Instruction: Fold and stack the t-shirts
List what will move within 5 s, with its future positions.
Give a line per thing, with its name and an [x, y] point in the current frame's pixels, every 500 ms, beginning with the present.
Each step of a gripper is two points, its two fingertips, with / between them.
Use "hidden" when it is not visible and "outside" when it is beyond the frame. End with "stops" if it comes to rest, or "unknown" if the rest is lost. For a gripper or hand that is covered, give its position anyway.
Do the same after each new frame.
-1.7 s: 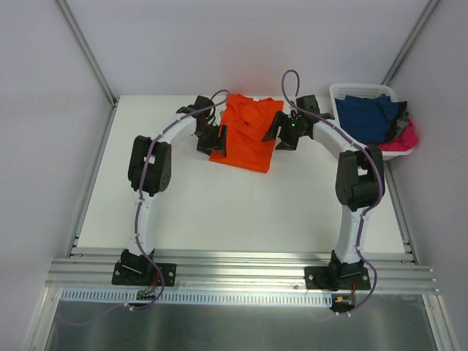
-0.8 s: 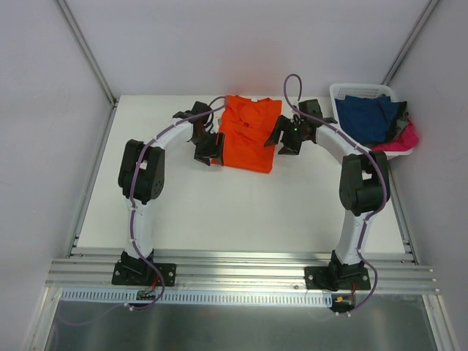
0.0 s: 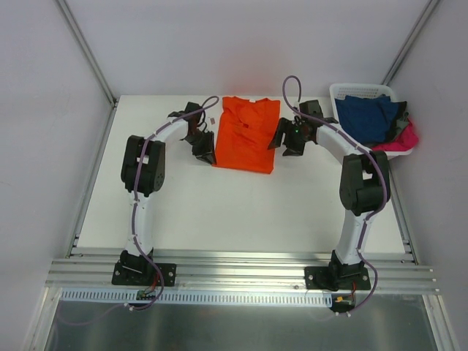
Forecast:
orange t-shirt: [246, 135] [243, 141] [239, 146] [236, 151] [236, 151] [236, 151] [235, 153] [234, 158] [233, 152] [233, 150] [234, 141]
robot's left gripper: [214, 163]/[216, 163] [213, 173]/[214, 173] [209, 182]/[210, 182] [209, 184]/[209, 184] [209, 184]/[209, 184] [208, 184]/[209, 184] [207, 181]/[208, 181] [205, 181]/[206, 181] [203, 158]/[203, 158] [204, 141]/[204, 141] [206, 126]/[206, 126]
robot's right gripper: [269, 148]/[283, 154] [276, 169]/[289, 175] [268, 183]/[279, 189] [258, 184]/[268, 189] [258, 186]/[263, 189] [262, 187]/[262, 187] [264, 178]/[264, 178] [264, 176]/[264, 176] [256, 152]/[256, 152] [253, 144]/[253, 144] [256, 128]/[256, 128]

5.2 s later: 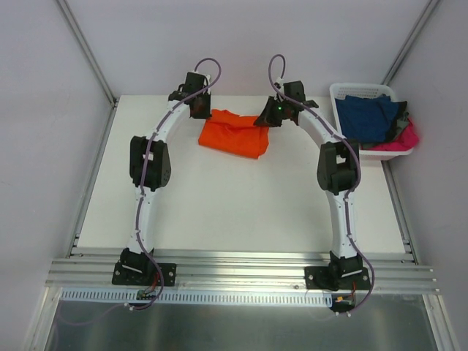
orange t-shirt: [235, 134] [235, 134] [236, 133] [239, 133] [241, 134] [236, 146] [234, 151] stops
robot's left gripper: [208, 118]/[209, 118] [200, 114]/[222, 116] [202, 115]/[224, 116] [222, 134]/[237, 133] [227, 142]/[240, 141] [226, 161]/[237, 160] [213, 158]/[236, 160] [181, 143]/[199, 139] [186, 150]/[201, 141] [194, 147]/[205, 137] [197, 154]/[205, 140]
robot's right gripper: [255, 124]/[255, 124] [253, 128]/[253, 128] [254, 125]/[254, 126] [258, 124]/[258, 124] [253, 121]/[267, 127] [254, 112]/[270, 121] [256, 118]/[271, 128] [263, 126]/[280, 134] [270, 135]/[289, 139] [269, 139]/[289, 141] [263, 143]/[283, 144]

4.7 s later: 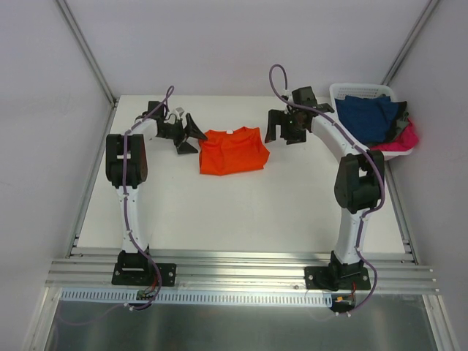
orange t-shirt: [233, 151] [233, 151] [237, 152] [238, 151] [197, 136] [160, 134] [143, 146] [135, 160] [135, 165] stops
robot's left gripper: [198, 151]/[207, 138] [198, 151]/[206, 138] [214, 150]/[221, 141] [215, 149]/[215, 149] [176, 140]/[177, 139] [138, 135]/[139, 134] [115, 145]/[116, 144] [112, 167]/[121, 151] [112, 145]/[134, 135] [124, 144]/[144, 145] [122, 149]/[142, 152]
robot's right gripper: [266, 142]/[286, 143] [262, 144]/[282, 144] [263, 144]/[283, 144] [262, 144]/[283, 144] [260, 142]/[281, 142] [258, 142]/[279, 142] [255, 136]/[276, 137] [255, 135]/[275, 136] [260, 129]/[279, 133] [262, 133]/[280, 138] [262, 132]/[281, 138]

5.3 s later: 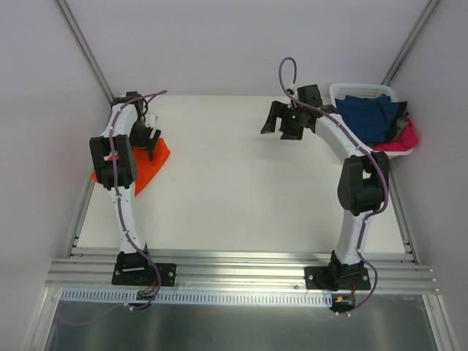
orange t-shirt: [134, 164] [134, 163] [126, 166] [121, 168] [121, 167] [121, 167] [121, 167] [122, 166] [127, 160] [133, 154] [133, 154]
robot's left gripper: [132, 156]/[151, 160] [136, 153]/[154, 155] [123, 161]/[142, 157] [117, 162]/[140, 158] [102, 141]/[128, 137] [114, 183]/[135, 177] [114, 187]/[134, 181] [110, 180]/[130, 175] [110, 179]/[131, 174] [120, 168]/[141, 165] [119, 169]/[142, 165]
robot's right gripper: [262, 132]/[281, 138] [263, 133]/[282, 138] [265, 133]/[284, 137] [260, 135]/[279, 138] [262, 134]/[281, 137] [265, 136]/[284, 140] [272, 137]/[291, 142] [273, 135]/[292, 141] [270, 133]/[290, 137] [277, 133]/[299, 134] [285, 134]/[309, 135]

